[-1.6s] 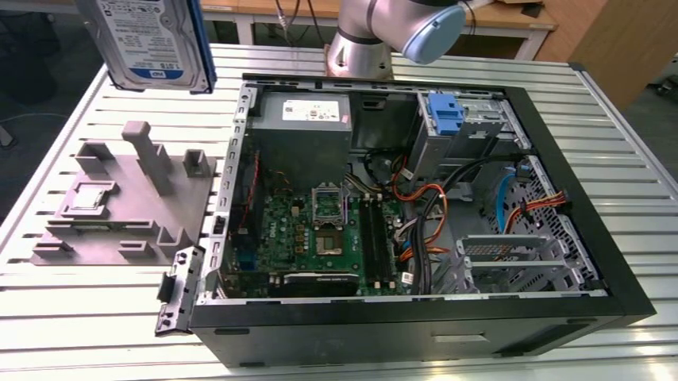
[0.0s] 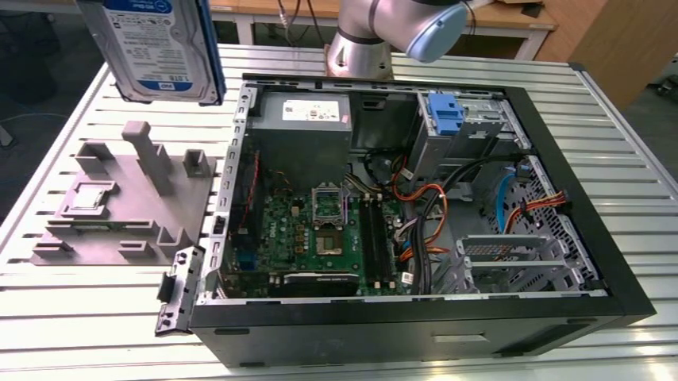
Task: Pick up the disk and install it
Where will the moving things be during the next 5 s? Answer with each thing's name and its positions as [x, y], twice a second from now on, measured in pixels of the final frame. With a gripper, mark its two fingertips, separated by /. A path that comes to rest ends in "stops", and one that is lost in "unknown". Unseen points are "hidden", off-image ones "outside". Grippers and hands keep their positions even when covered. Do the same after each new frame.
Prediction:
hard disk in blue caddy: [161, 38] [170, 40] [178, 42] [187, 44] [191, 46] [195, 50] [206, 51] [218, 52] [230, 54] [240, 55] [251, 55]
gripper: outside/[98, 4] outside/[115, 6] outside/[129, 8] outside/[137, 9] outside/[137, 13] [150, 1]/[140, 17] [163, 3]/[154, 18] [179, 4]/[171, 19] [192, 5]/[185, 20] [203, 6]/[196, 21] [214, 6]/[208, 22]

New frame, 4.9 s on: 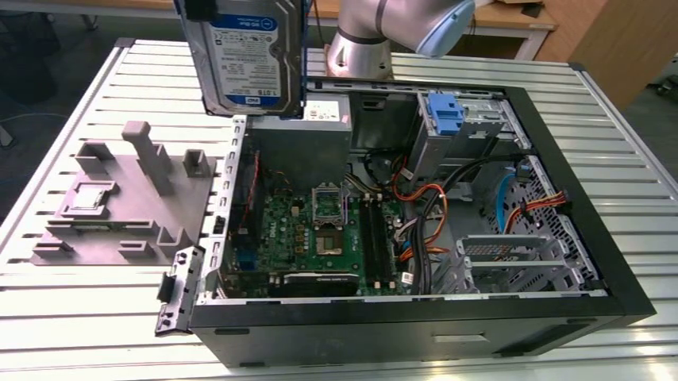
hard disk in blue caddy: [249, 55] [261, 57] [274, 59] [286, 61] [299, 63] [318, 64] [341, 65] [364, 66] [375, 68] stops
gripper: [212, 6]/[206, 21] [222, 7]/[216, 22] [225, 11]/[219, 27] [234, 16]/[230, 32] [260, 18]/[256, 34] [286, 20]/[284, 36] [310, 21]/[309, 37] [327, 23]/[327, 39] [342, 25]/[343, 41] stops

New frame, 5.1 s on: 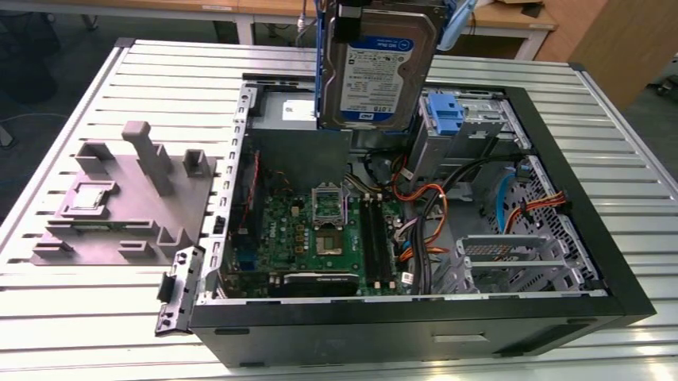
hard disk in blue caddy: [378, 69] [379, 71] [383, 75] [391, 78] [399, 82] [402, 87] [404, 93] [406, 98] [413, 100] [420, 102] [426, 105]
gripper: [345, 25]/[346, 41] [345, 25]/[346, 41] [346, 31]/[347, 48] [349, 37]/[350, 54] [367, 39]/[369, 56] [367, 41]/[370, 59] [369, 50]/[371, 68] [370, 57]/[373, 76] [373, 59]/[376, 78] [387, 59]/[391, 79] [392, 61]/[396, 81]

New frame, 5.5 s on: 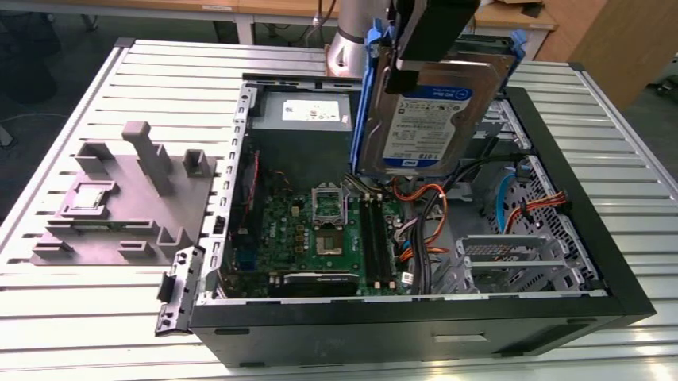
hard disk in blue caddy: [429, 112] [435, 117] [445, 120] [450, 122] [456, 129] [464, 140] [475, 144] [484, 148] [488, 150] stops
gripper: [394, 69]/[399, 90] [398, 74]/[402, 95] [408, 76]/[413, 97] [415, 77]/[420, 98] [420, 85]/[426, 107] [427, 95]/[434, 118] [440, 101]/[448, 124] [454, 106]/[461, 129] stops

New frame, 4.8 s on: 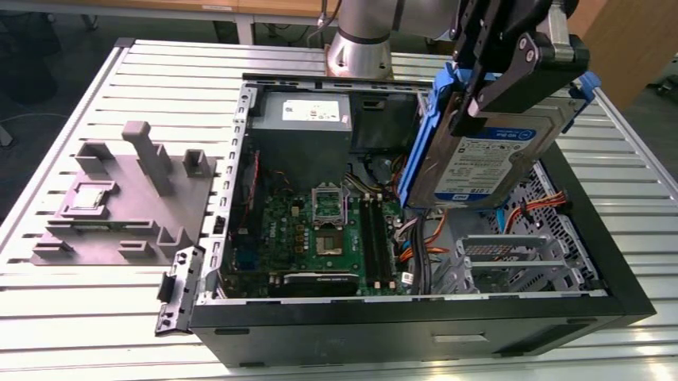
hard disk in blue caddy: [488, 150] [492, 156] [495, 161] [499, 166] [502, 170] [505, 171] [510, 171] [514, 175] [518, 179] [520, 181] [522, 182]
gripper: [455, 107]/[463, 130] [455, 109]/[464, 132] [459, 121]/[468, 145] [465, 125]/[474, 149] [472, 128]/[481, 152] [472, 128]/[481, 152] [478, 129]/[487, 153] [485, 131]/[495, 155] [487, 137]/[497, 162] [490, 139]/[500, 164] [493, 140]/[503, 165]

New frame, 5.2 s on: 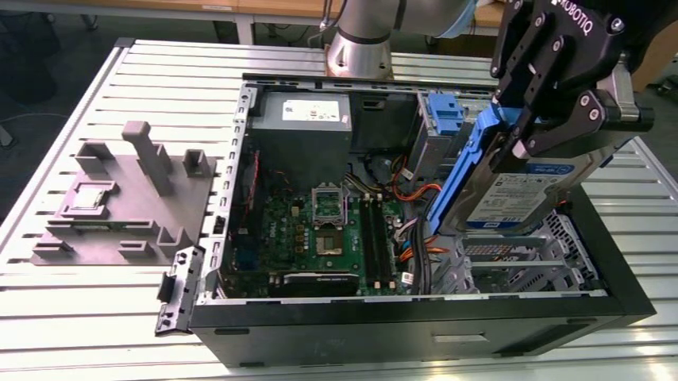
hard disk in blue caddy: [523, 182] [523, 182] [525, 183] [530, 187] [540, 188] [547, 189] [554, 192] [555, 192] [555, 192] [556, 193] [560, 197]
gripper: [493, 140]/[504, 165] [493, 140]/[503, 165] [493, 141]/[504, 166] [497, 145]/[507, 170] [508, 146]/[519, 171] [519, 148]/[530, 173] [526, 150]/[538, 176] [528, 151]/[540, 177] [528, 152]/[540, 177] [529, 152]/[540, 177] [534, 156]/[546, 182]

